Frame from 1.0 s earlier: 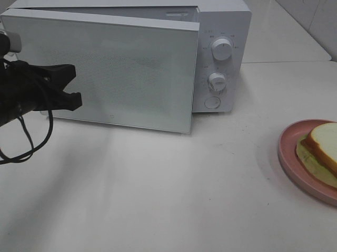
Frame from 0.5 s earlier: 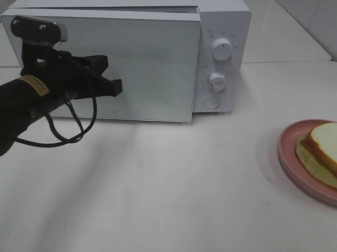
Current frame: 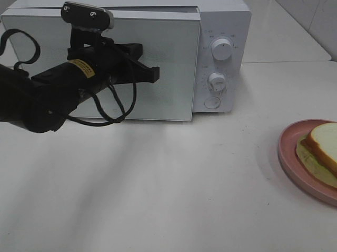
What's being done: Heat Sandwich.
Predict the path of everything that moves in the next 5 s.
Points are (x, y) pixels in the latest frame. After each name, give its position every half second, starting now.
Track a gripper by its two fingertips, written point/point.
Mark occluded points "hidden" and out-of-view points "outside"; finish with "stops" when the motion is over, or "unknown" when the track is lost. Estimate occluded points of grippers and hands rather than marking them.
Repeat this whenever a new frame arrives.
black robot gripper: (157, 74)/(141, 50) (170, 71)/(152, 49) (182, 69)/(163, 49) (180, 87)/(162, 68) (167, 129)/(162, 109) (109, 144)/(104, 114) outside outside outside outside outside

